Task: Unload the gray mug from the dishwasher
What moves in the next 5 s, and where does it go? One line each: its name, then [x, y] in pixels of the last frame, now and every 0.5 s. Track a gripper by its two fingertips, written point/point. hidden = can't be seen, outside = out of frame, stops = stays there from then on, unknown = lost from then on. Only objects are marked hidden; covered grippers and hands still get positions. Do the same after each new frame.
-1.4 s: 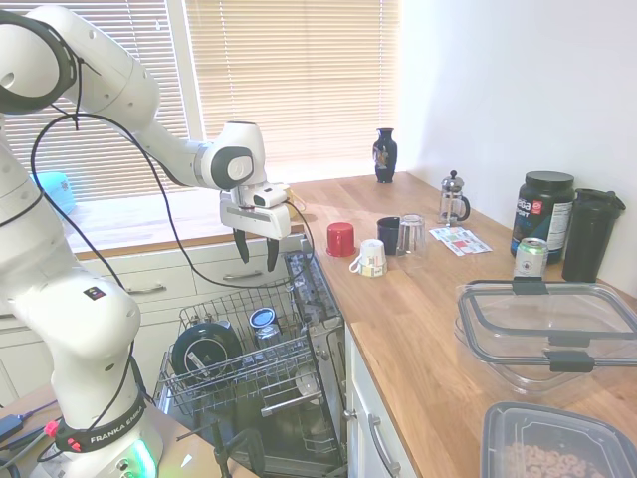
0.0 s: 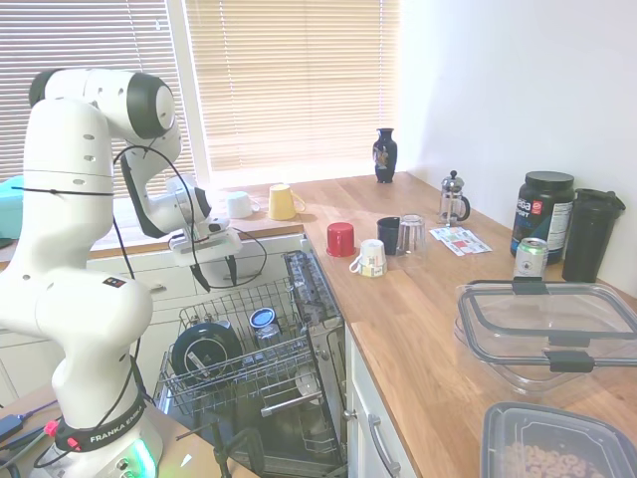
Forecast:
gray mug: [225, 337] [225, 337] [225, 337] [225, 337] [225, 337] [225, 337] [225, 337] [227, 337] [228, 338] [223, 334] [219, 323]
gripper: [234, 282]/[210, 289] [238, 310]/[214, 318] [244, 314]/[220, 324] [230, 317]/[205, 325] [236, 329]/[211, 338] [240, 333]/[217, 344] [243, 342]/[220, 353] [244, 343]/[221, 353] [240, 345]/[227, 351] [229, 344]/[225, 346] [223, 332]/[223, 332]

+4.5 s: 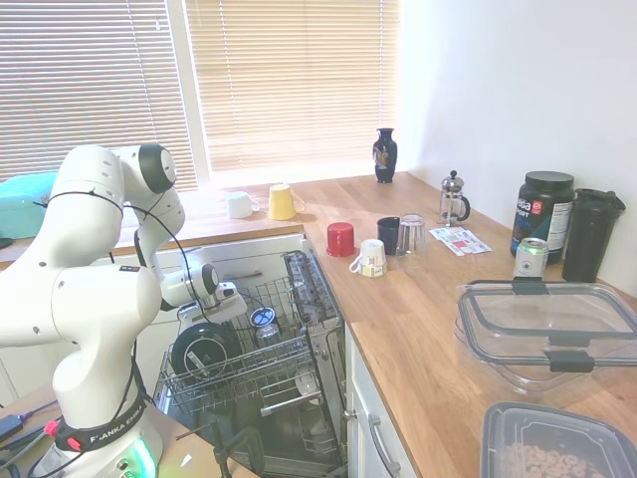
gray mug: [223, 334] [219, 323] [217, 307] [227, 280] [241, 249] [258, 223] [285, 215] [312, 208] [321, 217] [327, 222] [329, 220]
gripper: [229, 344]/[225, 346] [223, 332]/[223, 332] [220, 318]/[219, 318] [228, 291]/[227, 291] [241, 261]/[240, 261] [258, 230]/[257, 230] [289, 212]/[288, 212] [310, 222]/[310, 222] [319, 236]/[318, 236] [326, 236]/[326, 236] [325, 233]/[325, 233]

